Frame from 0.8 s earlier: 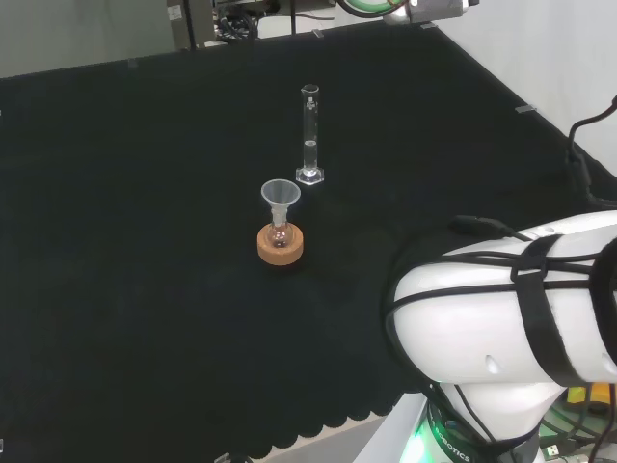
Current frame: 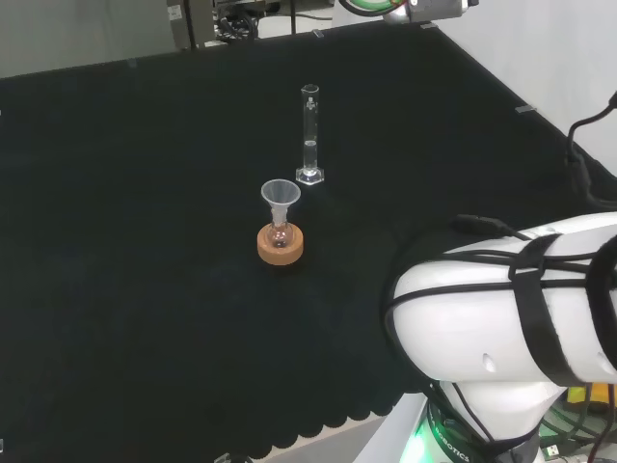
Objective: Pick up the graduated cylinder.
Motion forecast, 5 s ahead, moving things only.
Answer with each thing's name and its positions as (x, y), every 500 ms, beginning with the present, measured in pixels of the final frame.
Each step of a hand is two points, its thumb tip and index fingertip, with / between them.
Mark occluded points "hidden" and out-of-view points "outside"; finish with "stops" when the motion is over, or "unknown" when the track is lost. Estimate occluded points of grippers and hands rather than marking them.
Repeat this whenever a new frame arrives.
five-fingered robot hand: outside outside (326, 14)/(334, 0) (321, 28)/(329, 9) (317, 41)/(325, 16) (327, 17)/(335, 0) outside (335, 52)/(342, 29) (335, 92)/(340, 62) (330, 107)/(333, 76) (325, 122)/(326, 91)

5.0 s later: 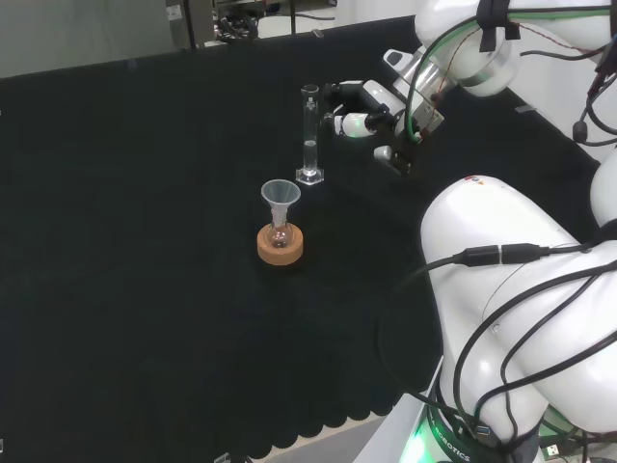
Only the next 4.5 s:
five-fingered robot hand: (325, 122)/(326, 91) (316, 130)/(317, 97) (308, 137)/(308, 103) (301, 139)/(299, 107) (300, 141)/(298, 110) (298, 142)/(295, 113) (299, 138)/(297, 110) (300, 136)/(297, 113) (300, 137)/(296, 116) (303, 129)/(298, 111)

